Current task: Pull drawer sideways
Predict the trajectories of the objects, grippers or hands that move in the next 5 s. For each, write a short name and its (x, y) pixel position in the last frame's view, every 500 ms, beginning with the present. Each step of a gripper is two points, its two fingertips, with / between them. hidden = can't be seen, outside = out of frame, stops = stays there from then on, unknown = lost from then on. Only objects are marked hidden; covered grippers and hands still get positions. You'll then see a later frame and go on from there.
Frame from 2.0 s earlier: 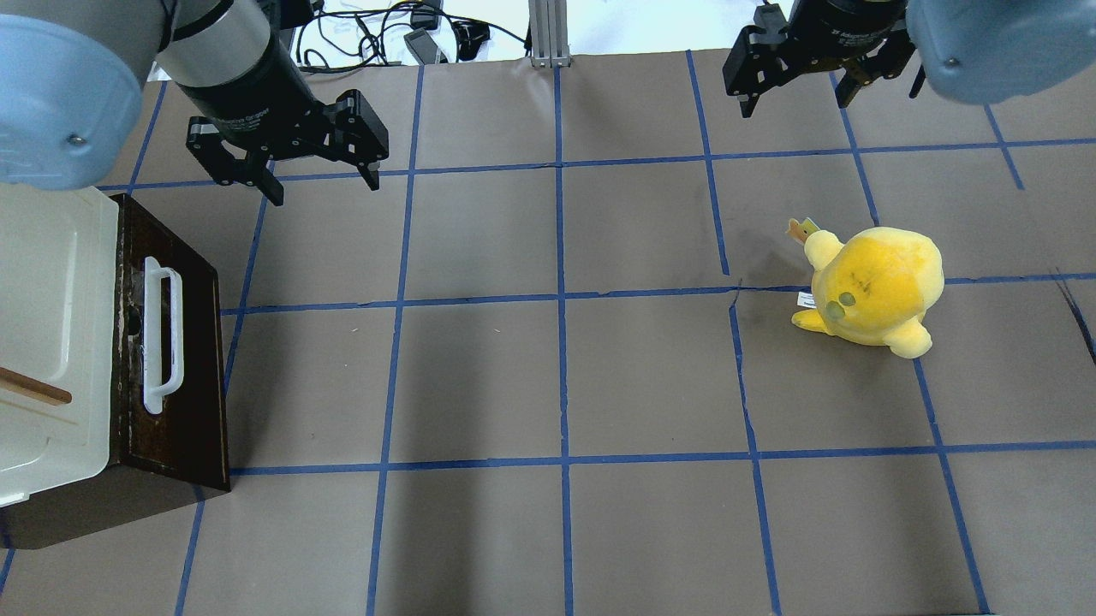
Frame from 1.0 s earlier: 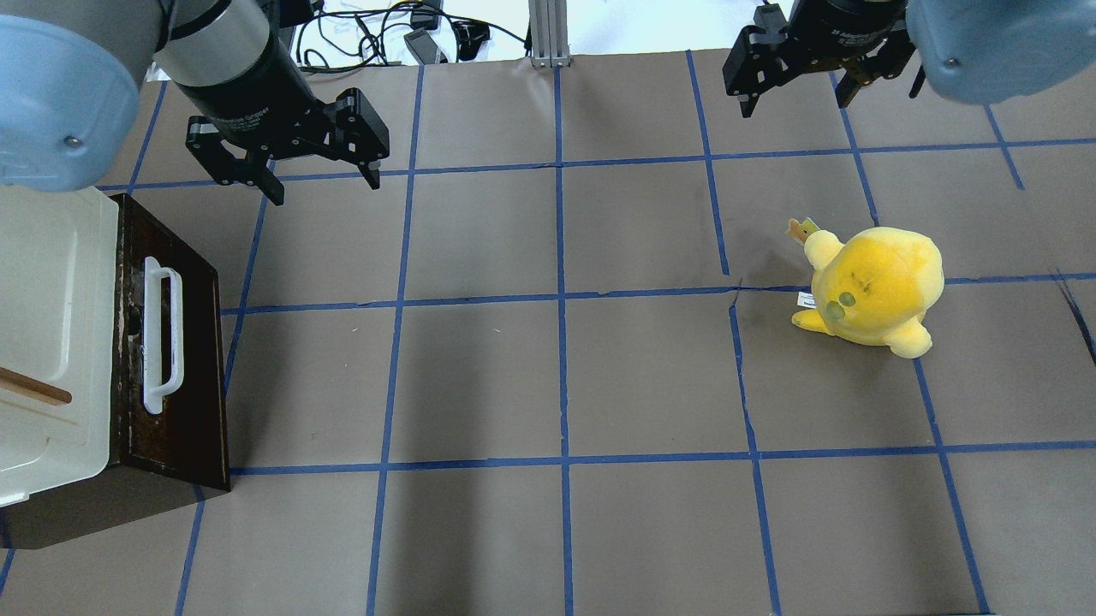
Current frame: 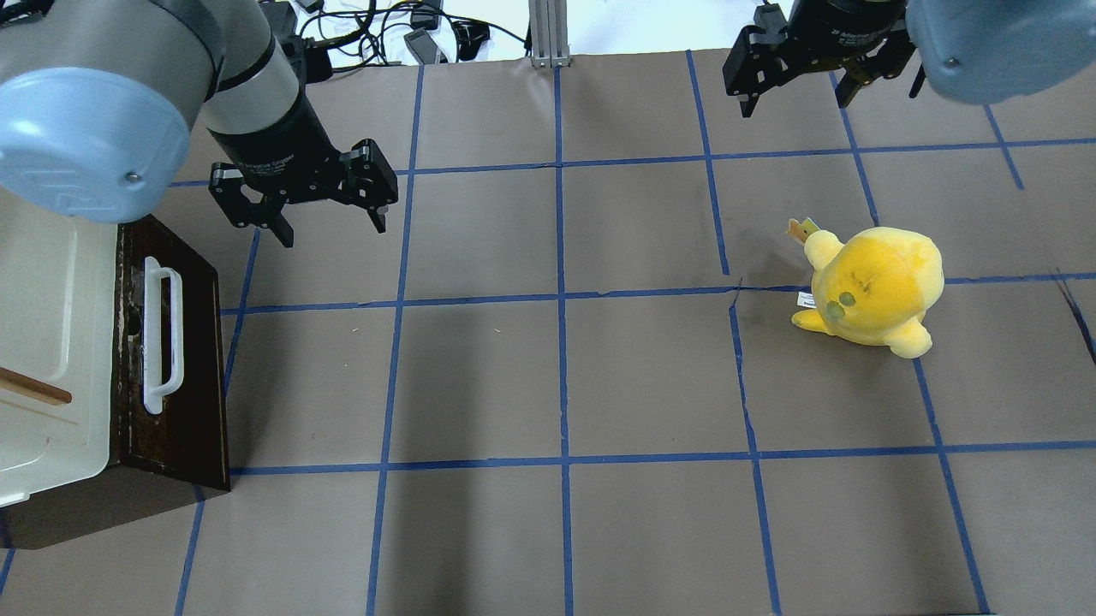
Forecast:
robot's left gripper: (294, 241)/(378, 226) (267, 280)/(350, 269) (240, 330)/(319, 327) (221, 339)/(297, 350) (186, 326)/(251, 359) (180, 319)/(240, 356) (160, 322)/(218, 364) (149, 324)/(204, 366) (146, 334)/(189, 365) (155, 345)/(175, 359) (159, 345)/(175, 356)

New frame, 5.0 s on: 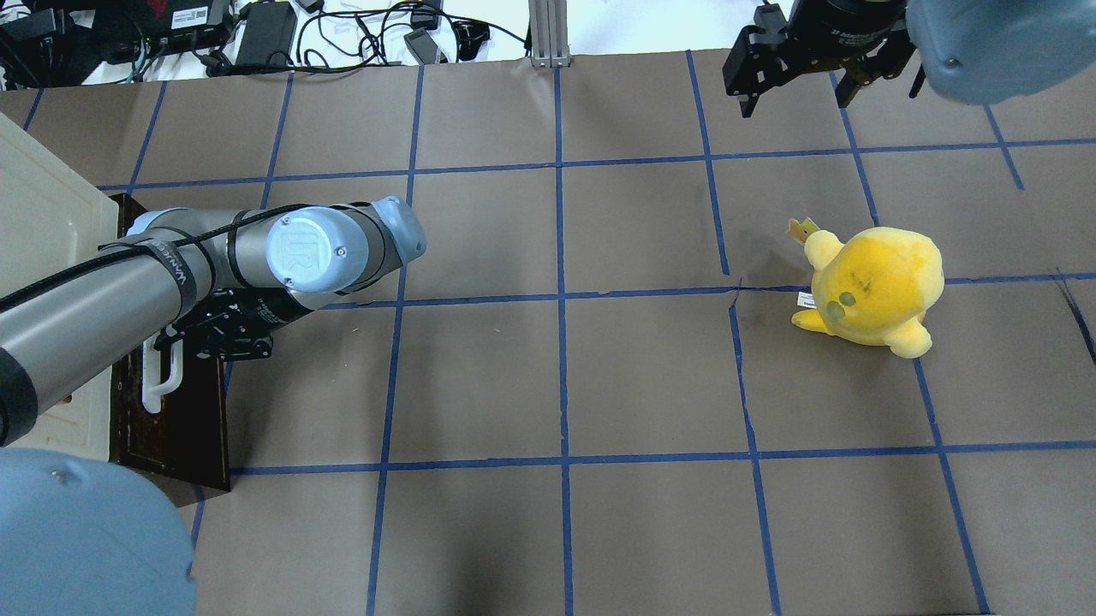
wooden drawer with white handle: (106, 341) (113, 338) (132, 335) (142, 335) (154, 334) (164, 334) (172, 334) (181, 332) (189, 332) (197, 332) (201, 332)
robot's left gripper: (159, 345)/(175, 356) (174, 338)/(190, 349) (187, 337)/(202, 348) (198, 336)/(213, 347) (213, 335)/(227, 346) (223, 331)/(237, 342) (230, 330)/(244, 341) (246, 333)/(259, 344) (254, 332)/(267, 342) (263, 330)/(276, 341) (267, 328)/(280, 339)

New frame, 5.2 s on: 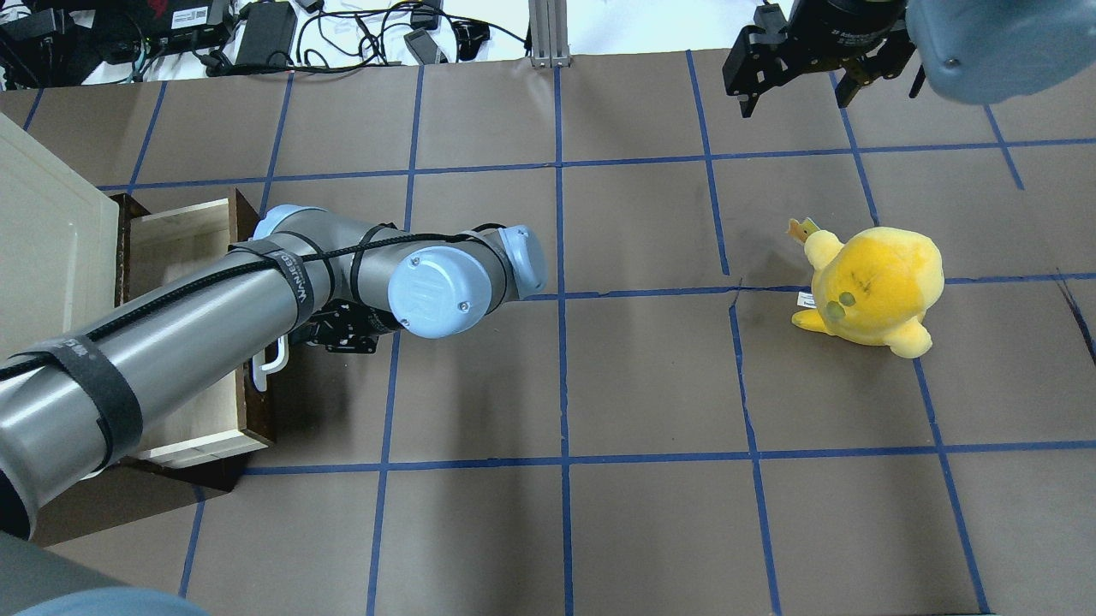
robot's left gripper: (267, 325)/(282, 337) (271, 293)/(331, 321) (291, 282)/(386, 291) (233, 267)/(338, 269) (234, 212)/(328, 203) (250, 187)/(338, 177) stops

